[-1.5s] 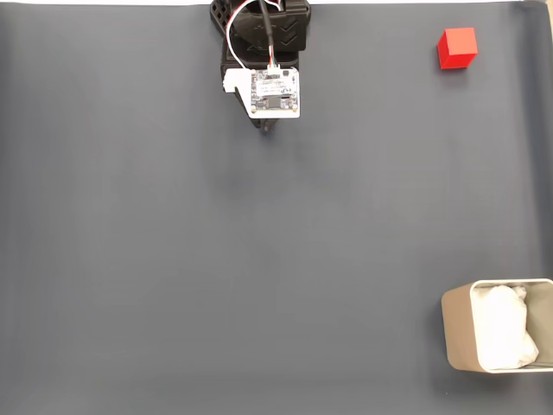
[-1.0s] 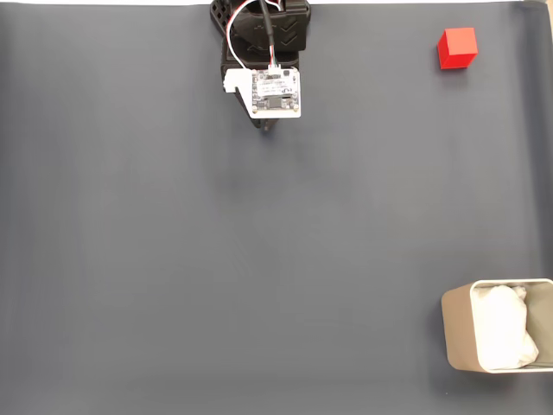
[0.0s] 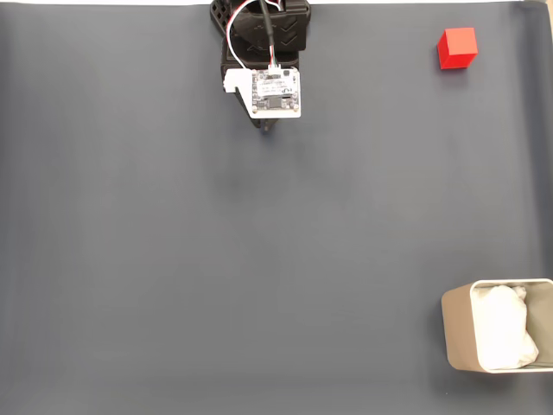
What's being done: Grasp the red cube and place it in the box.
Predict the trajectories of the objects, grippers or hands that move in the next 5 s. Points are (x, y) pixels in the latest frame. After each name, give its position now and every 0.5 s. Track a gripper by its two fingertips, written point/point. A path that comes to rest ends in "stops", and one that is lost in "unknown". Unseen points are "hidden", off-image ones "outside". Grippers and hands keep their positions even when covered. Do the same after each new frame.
black robot gripper: (262, 129)/(268, 130) (265, 131)/(273, 131) (268, 132)/(278, 133) (271, 129)/(283, 130) (264, 149)/(276, 152) (271, 161)/(283, 163) (303, 153)/(315, 154) (348, 137)/(359, 134) (391, 110)/(400, 103) (423, 77)/(431, 67) (456, 43)/(462, 32)

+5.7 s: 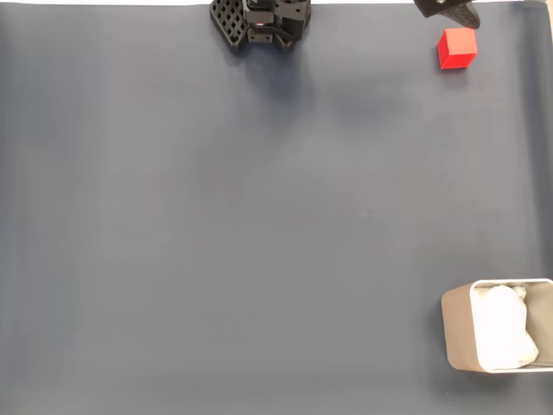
black robot gripper: (477, 28)/(477, 0) (469, 25)/(469, 0) (466, 31)/(467, 0) (467, 45)/(467, 2) (459, 58)/(461, 10) (456, 66)/(458, 17) (455, 71)/(458, 21) (456, 74)/(459, 23) (464, 72)/(465, 22) (464, 69)/(466, 20) (464, 63)/(464, 22)

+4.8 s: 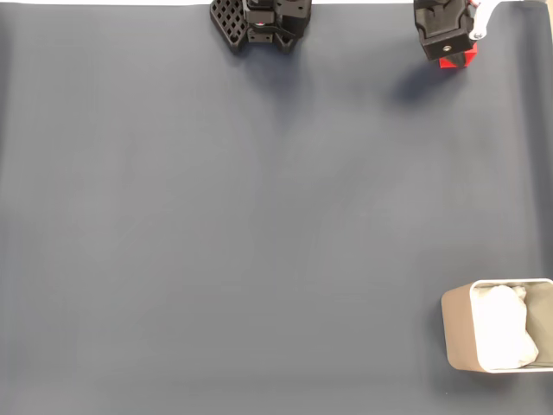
red cube: (457, 48) (456, 44) (456, 44) (455, 43) (464, 84) (473, 124) (488, 159) (499, 206) (516, 253) (526, 289) (534, 323)
black robot gripper: (462, 66)/(464, 20) (466, 60)/(464, 26) (467, 59)/(464, 28) (465, 58)/(462, 27) (470, 101)/(476, 68) (475, 144)/(490, 109) (488, 179)/(509, 142) (496, 227)/(522, 188) (510, 275)/(542, 237) (521, 312)/(549, 273) (530, 347)/(551, 307)

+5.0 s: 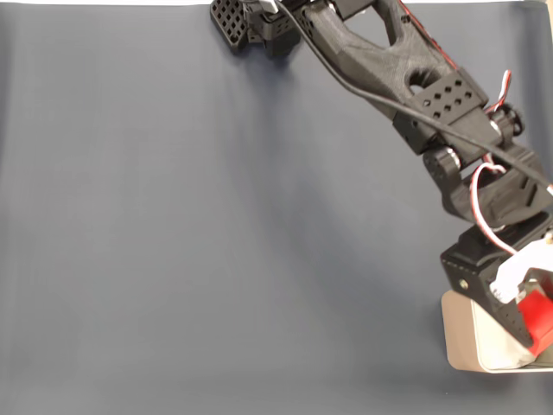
red cube: (534, 323) (527, 334) (530, 331) (518, 329) (506, 327) (496, 326) stops
black robot gripper: (530, 347)/(551, 307) (522, 357)/(551, 316) (524, 354)/(551, 314) (525, 354)/(551, 307) (525, 353)/(551, 301) (525, 352)/(551, 296) (525, 352)/(551, 296) (525, 352)/(551, 301) (415, 375)/(429, 373) (291, 278)/(304, 278) (269, 180)/(279, 181)

